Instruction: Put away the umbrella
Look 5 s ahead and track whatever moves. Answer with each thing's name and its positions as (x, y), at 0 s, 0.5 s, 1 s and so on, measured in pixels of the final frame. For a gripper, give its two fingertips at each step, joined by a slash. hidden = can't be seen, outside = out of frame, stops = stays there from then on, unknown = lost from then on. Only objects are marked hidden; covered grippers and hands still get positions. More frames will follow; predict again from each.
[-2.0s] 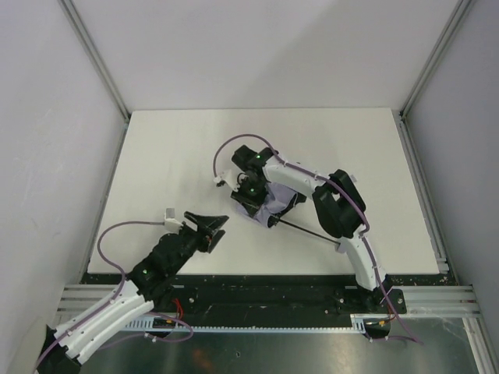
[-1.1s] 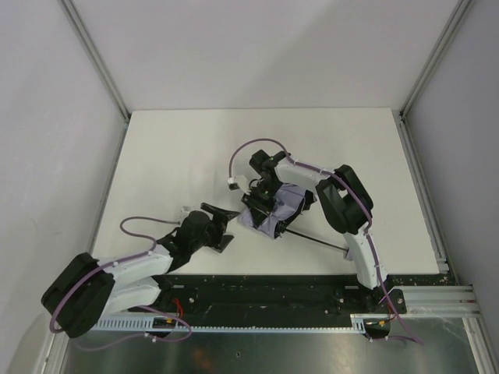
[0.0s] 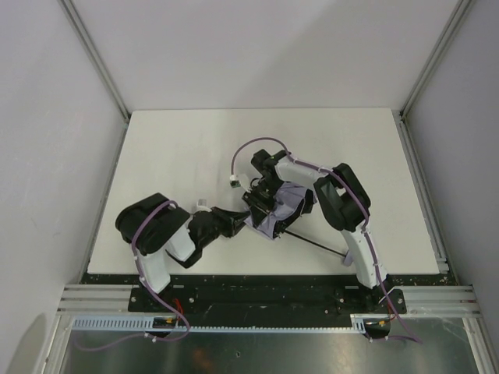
lavender folding umbrella: (288, 213) (289, 213) (290, 213) (290, 211) (290, 211) (290, 210) (286, 209) (279, 204) (273, 201) (269, 201) (267, 203)
robot's left gripper: (250, 215)/(250, 214) (246, 218)/(246, 218) (249, 216)/(249, 216) (247, 220)/(247, 220) (247, 222)/(247, 222) (247, 223)/(247, 223) (246, 222)/(246, 222) (230, 214)/(232, 203) (222, 222)/(228, 201) (232, 225)/(239, 203) (233, 215)/(238, 195)
robot's right gripper: (254, 227)/(255, 225) (249, 224)/(260, 209) (253, 212)/(270, 193) (238, 181)/(251, 168) (218, 187)/(235, 168) (252, 233)/(266, 208) (262, 229)/(271, 213) (253, 216)/(256, 212) (247, 213)/(249, 209) (243, 215)/(245, 211) (242, 220)/(243, 216)

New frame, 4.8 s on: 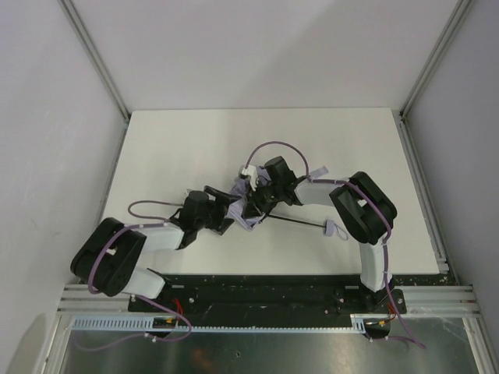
lavender folding umbrella: (268, 201) (267, 204) (265, 206) (263, 207) (262, 208) (261, 208) (260, 207) (260, 206) (260, 208) (260, 207) (260, 202)
robot's left gripper: (232, 219)/(239, 197) (233, 211)/(235, 204) (233, 208)/(235, 203) (233, 207)/(235, 202) (234, 207)/(236, 203) (234, 213)/(236, 208) (235, 216)/(236, 211) (235, 217)/(237, 212) (236, 217)/(238, 211) (236, 217)/(238, 211) (230, 218)/(236, 204)
robot's right gripper: (243, 217)/(244, 213) (240, 221)/(242, 218) (258, 209)/(274, 204) (292, 195)/(302, 207) (282, 191)/(284, 195) (273, 168)/(273, 168) (268, 164)/(268, 165) (285, 155)/(302, 161) (241, 237)/(252, 214) (241, 228)/(248, 209) (245, 220)/(246, 215)

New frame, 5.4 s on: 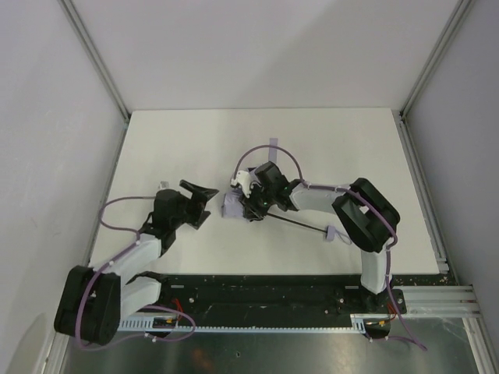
lavender folding umbrella: (261, 199) (264, 197) (264, 197) (264, 197) (264, 199) (263, 201) (262, 203) (262, 206) (261, 209) stops
robot's left gripper: (209, 211)/(217, 191) (231, 222)/(237, 201) (236, 212)/(241, 191) (236, 205)/(239, 196) (236, 203)/(238, 198) (233, 209)/(239, 193) (233, 207)/(235, 202) (231, 213)/(233, 207) (232, 218)/(234, 212) (226, 218)/(229, 211) (204, 209)/(211, 187)
robot's right gripper: (246, 215)/(248, 211) (246, 214)/(248, 210) (246, 214)/(248, 211) (246, 215)/(247, 212) (245, 215)/(247, 211) (242, 218)/(243, 214) (241, 219)/(243, 215) (244, 227)/(258, 207) (236, 232)/(246, 211) (234, 225)/(237, 219) (233, 221)/(236, 217)

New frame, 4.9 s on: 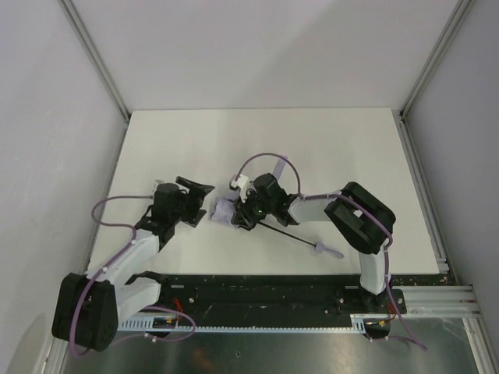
robot's left gripper: (205, 210)/(212, 188) (200, 217)/(206, 196) (215, 221)/(223, 201) (225, 224)/(232, 202) (236, 217)/(238, 207) (236, 214)/(237, 207) (235, 217)/(237, 209) (234, 217)/(235, 209) (220, 218)/(225, 197) (228, 220)/(235, 199) (235, 211)/(235, 207)
robot's right gripper: (234, 222)/(236, 217) (231, 220)/(234, 216) (233, 219)/(235, 217) (235, 222)/(237, 220) (235, 220)/(236, 219) (232, 224)/(241, 214) (235, 234)/(248, 210) (242, 216)/(244, 213) (239, 214)/(242, 209) (238, 222)/(239, 218) (240, 221)/(242, 218)

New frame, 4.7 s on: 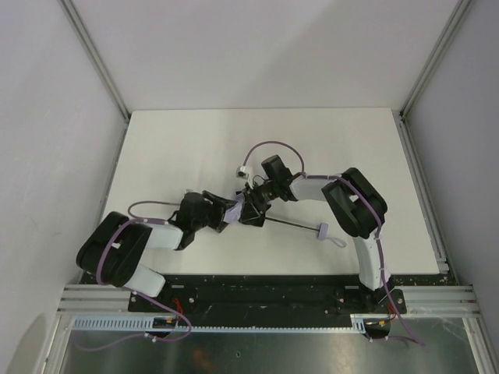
robot's left gripper: (233, 217)/(237, 203) (234, 212)/(235, 207) (235, 214)/(237, 208) (230, 213)/(231, 207) (221, 218)/(229, 197) (223, 218)/(232, 198) (231, 213)/(238, 195) (233, 210)/(237, 201) (233, 209)/(234, 206) (231, 213)/(233, 208) (230, 214)/(231, 209)
robot's right gripper: (239, 220)/(240, 217) (235, 225)/(243, 216) (238, 224)/(250, 204) (237, 216)/(240, 210) (237, 211)/(239, 206) (237, 215)/(238, 211) (240, 211)/(242, 206) (238, 213)/(242, 207) (237, 217)/(241, 211) (238, 229)/(250, 208) (237, 217)/(239, 212)

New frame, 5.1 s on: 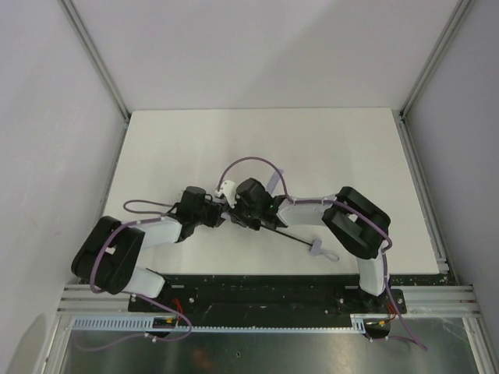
robot's left gripper: (229, 214)/(230, 209) (218, 225)/(226, 204) (230, 221)/(235, 208) (233, 211)/(233, 211) (234, 213)/(234, 213) (226, 221)/(232, 207) (233, 216)/(237, 205) (233, 212)/(233, 211) (233, 214)/(233, 213) (229, 210)/(231, 206) (231, 219)/(236, 206)
robot's right gripper: (235, 218)/(238, 213) (236, 220)/(238, 216) (237, 219)/(238, 217) (236, 216)/(245, 210) (240, 224)/(252, 209) (242, 214)/(246, 208) (239, 217)/(241, 213) (236, 220)/(243, 213) (236, 228)/(248, 210) (238, 215)/(241, 210) (240, 217)/(241, 214)

